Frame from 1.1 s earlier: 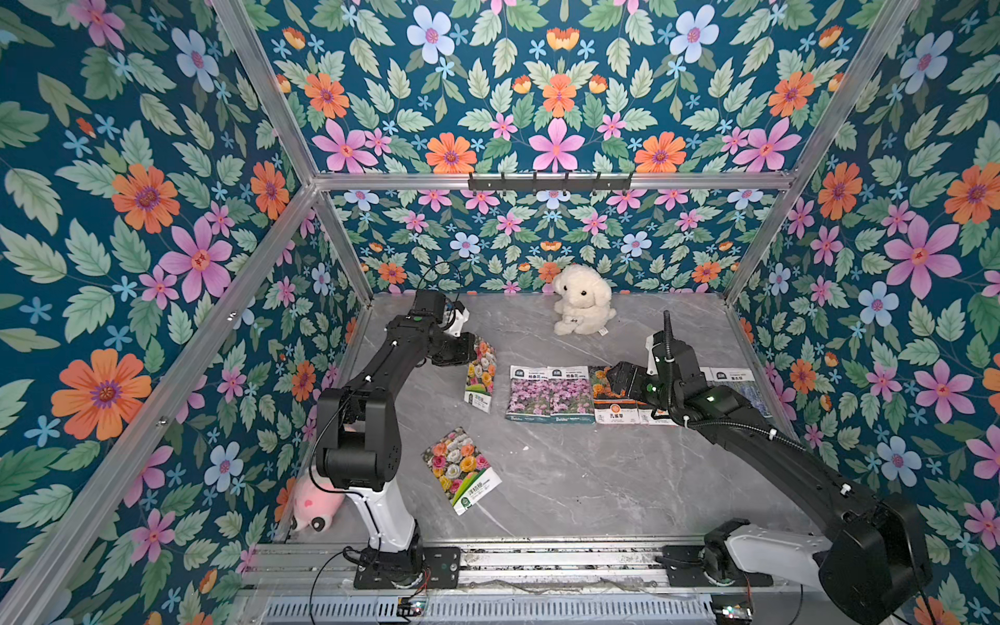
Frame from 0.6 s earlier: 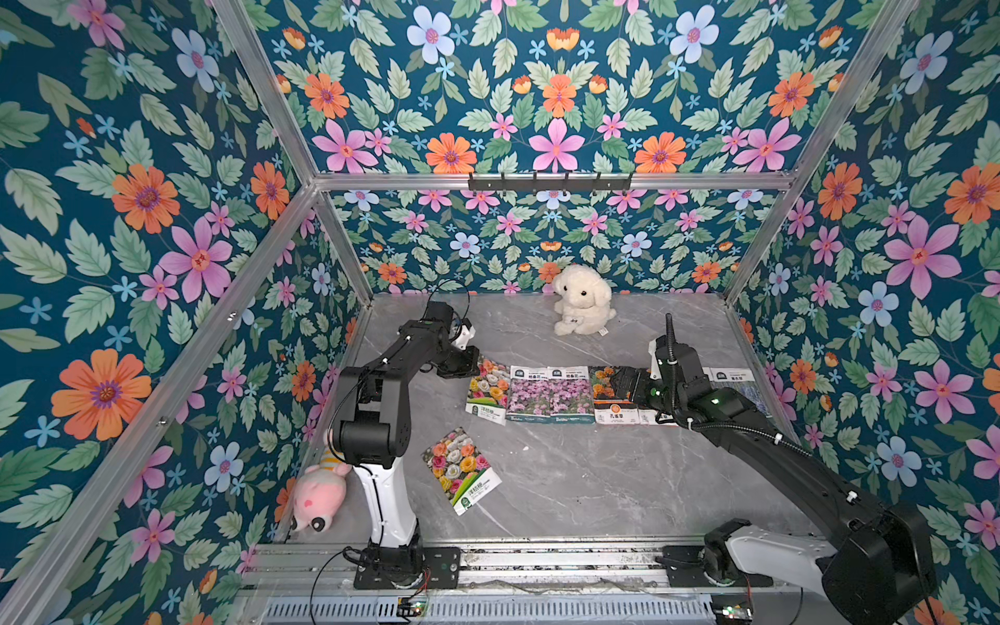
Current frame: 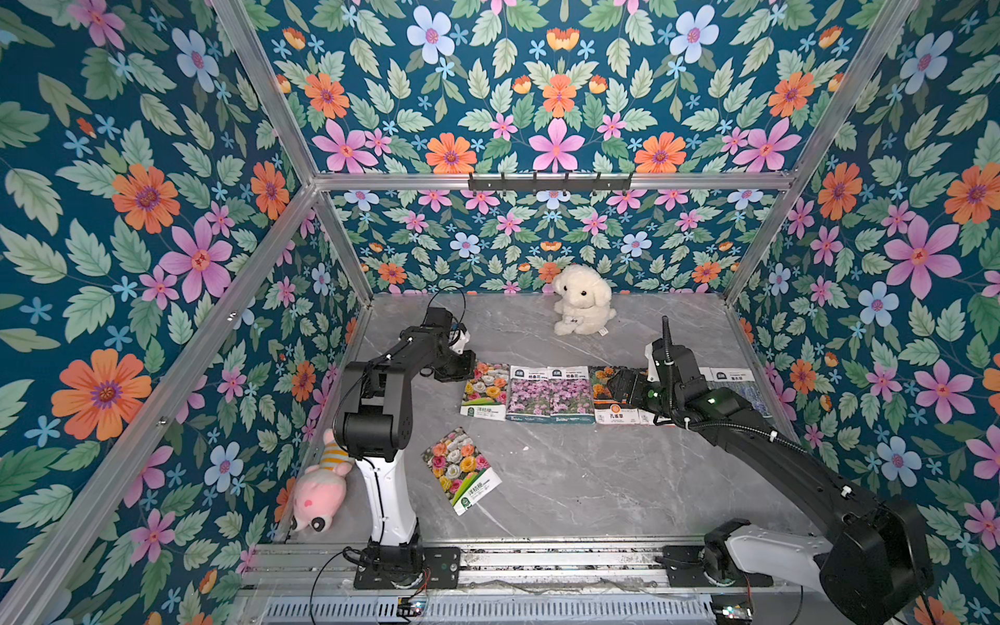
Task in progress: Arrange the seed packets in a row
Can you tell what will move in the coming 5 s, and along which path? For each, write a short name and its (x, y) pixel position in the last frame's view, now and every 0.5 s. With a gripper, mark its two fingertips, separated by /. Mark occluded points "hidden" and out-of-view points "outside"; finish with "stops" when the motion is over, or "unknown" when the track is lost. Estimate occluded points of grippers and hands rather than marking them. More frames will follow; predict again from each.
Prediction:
multicolored flower seed packet: (461, 470) (461, 470) (461, 470) (461, 470) (461, 470) (461, 470) (462, 469) (464, 466) (464, 462) (465, 448) (454, 446)
robot's left gripper: (473, 376)/(473, 376) (476, 376)/(477, 376) (450, 363)/(474, 362) (412, 405)/(449, 390) (419, 462)/(442, 443) (427, 473)/(443, 457) (432, 470)/(446, 456) (432, 473)/(447, 456) (443, 470)/(455, 457) (453, 445)/(462, 435) (448, 439)/(448, 439)
robot's right gripper: (608, 384)/(639, 395) (608, 385)/(639, 396) (606, 385)/(637, 396) (527, 411)/(556, 405) (476, 439)/(493, 434) (470, 446)/(479, 443) (471, 449)/(478, 445) (477, 443)/(482, 440) stops

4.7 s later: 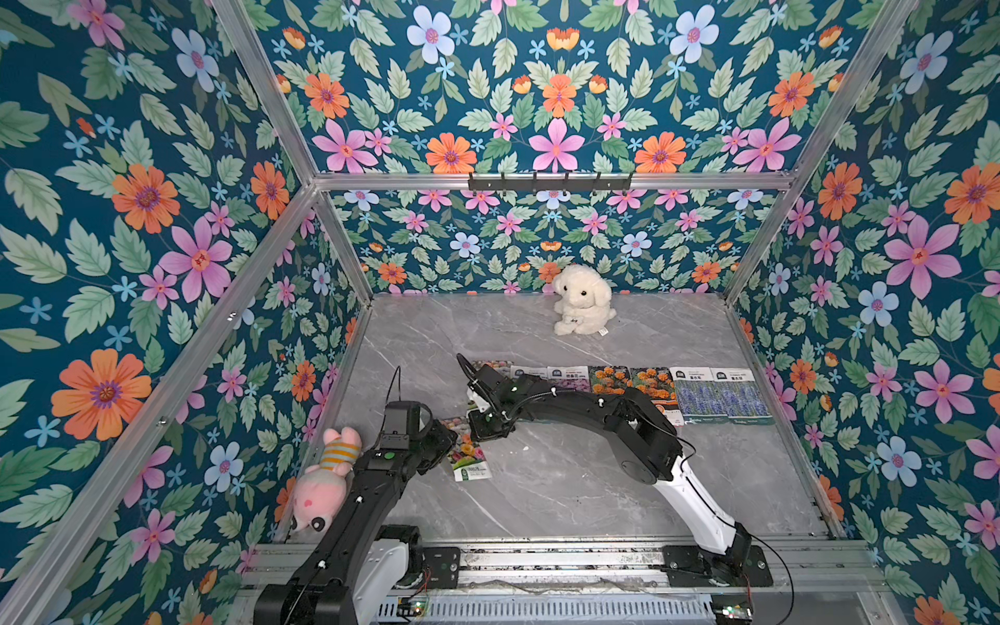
multicolored flower seed packet: (463, 448) (447, 444) (444, 392) (447, 369) (449, 379) (452, 386) stops
robot's left gripper: (450, 443)/(457, 435) (436, 432)/(437, 431) (438, 373)/(439, 373) (448, 350)/(448, 350) (443, 367)/(443, 366) (440, 374)/(440, 374) (433, 375)/(445, 374) (393, 345)/(427, 341) (377, 371)/(415, 360) (379, 394)/(418, 385) (393, 388)/(431, 384)
robot's right gripper: (476, 441)/(481, 440) (479, 436)/(491, 434) (525, 387)/(552, 388) (579, 377)/(613, 383) (583, 380)/(617, 387) (582, 384)/(615, 391) (583, 385)/(615, 392) (606, 357)/(644, 364) (684, 362)/(727, 376) (701, 397)/(742, 414) (678, 389)/(717, 397)

